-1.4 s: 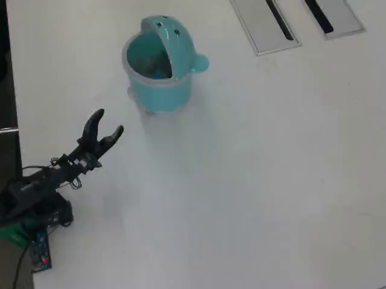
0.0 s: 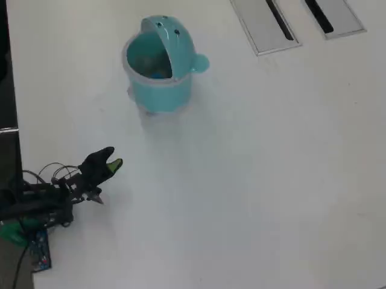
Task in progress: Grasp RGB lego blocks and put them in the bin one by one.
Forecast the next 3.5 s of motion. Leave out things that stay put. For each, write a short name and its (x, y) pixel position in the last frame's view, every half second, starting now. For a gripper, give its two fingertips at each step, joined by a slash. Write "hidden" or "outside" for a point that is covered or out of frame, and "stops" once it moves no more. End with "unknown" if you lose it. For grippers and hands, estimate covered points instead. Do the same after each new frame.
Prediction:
gripper: (115, 147)/(120, 156) (118, 154)/(123, 164) (128, 171)/(128, 181) (129, 183)/(122, 192) (127, 187)/(119, 196) stops

